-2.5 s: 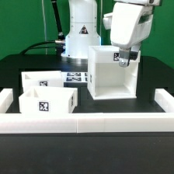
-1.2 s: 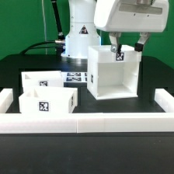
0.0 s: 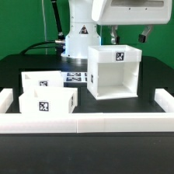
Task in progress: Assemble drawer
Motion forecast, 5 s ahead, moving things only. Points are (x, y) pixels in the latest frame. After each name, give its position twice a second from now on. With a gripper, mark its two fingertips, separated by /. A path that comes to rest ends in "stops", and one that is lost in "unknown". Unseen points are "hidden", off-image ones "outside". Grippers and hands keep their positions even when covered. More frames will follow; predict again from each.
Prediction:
white drawer housing: (114, 72) (114, 72) (114, 72) (115, 73) (116, 73) (115, 75) (118, 81) (122, 86) (125, 87) (125, 86) (128, 85)
gripper: (118, 43)/(140, 42) (121, 52)/(143, 50) (123, 55)/(141, 53) (131, 55)/(136, 54) (133, 54)/(134, 54) (133, 56)/(134, 56) (135, 62)/(137, 62) (146, 68)/(147, 67) (148, 68)/(150, 68) (153, 68)/(155, 68) (154, 67)/(156, 67)

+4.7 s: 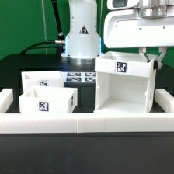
white drawer housing: (126, 85) (129, 85) (133, 85) (139, 87) (147, 89) stops
gripper: (152, 68)/(154, 68) (155, 67)/(157, 67) (150, 68)/(151, 68) (156, 72)/(157, 72) (161, 76)/(162, 76) (160, 75)/(166, 77) (142, 56)/(168, 56) (126, 41)/(155, 36) (98, 44)/(129, 38) (66, 61)/(95, 58) (69, 65)/(98, 62)

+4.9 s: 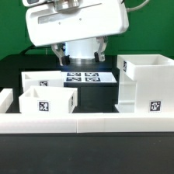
white drawer with knob: (48, 101) (48, 101) (48, 101) (48, 101) (48, 101) (47, 101) (42, 100) (39, 100) (42, 100) (45, 99) (52, 100)
gripper: (67, 64)/(95, 61) (52, 77)/(82, 78) (50, 81)/(80, 82) (51, 92)/(80, 93) (52, 101)/(80, 102) (52, 103)/(79, 104) (61, 102)/(67, 103) (63, 102)/(65, 102) (65, 97)/(67, 97) (65, 97)/(66, 97) (69, 96)/(71, 96)

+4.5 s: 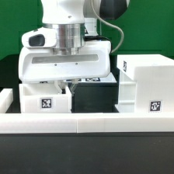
white drawer with knob: (45, 99) (52, 100) (59, 100) (65, 100) (71, 100) (77, 101) (83, 101) (87, 101) (92, 102) (98, 103) (103, 104)
gripper: (65, 97)/(66, 97) (69, 96)/(71, 96) (65, 95)/(66, 95) (68, 95)/(68, 95) (66, 96)/(66, 95) (73, 95)/(73, 95) (73, 96)/(73, 95) (74, 96)/(74, 95) (84, 96)/(84, 95) (88, 99)/(88, 98) (89, 100)/(89, 99)

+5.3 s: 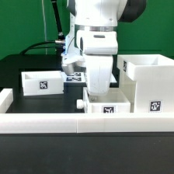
white drawer with knob: (106, 104) (108, 104) (113, 104) (116, 104) stops
gripper: (92, 101)/(91, 100) (92, 100)/(92, 100) (97, 100)/(97, 100) (100, 100)/(100, 100) (104, 100)/(103, 99) (105, 100)/(103, 91) (99, 84)/(97, 75) (80, 88)/(80, 78) (68, 95)/(66, 85) (71, 104)/(69, 92) (80, 109)/(78, 97)

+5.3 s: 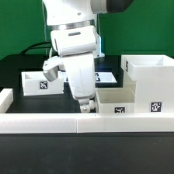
white drawer with knob: (117, 104) (120, 104) (128, 104) (132, 104) (136, 104) (139, 104) (142, 104) stops
gripper: (83, 110)/(80, 99) (92, 111)/(89, 101) (103, 111)/(99, 100) (114, 111)/(108, 100) (111, 112)/(107, 100) (118, 111)/(113, 99) (118, 110)/(113, 98) (119, 112)/(114, 101) (95, 105)/(91, 95) (66, 82)/(69, 76) (64, 77)/(69, 71)

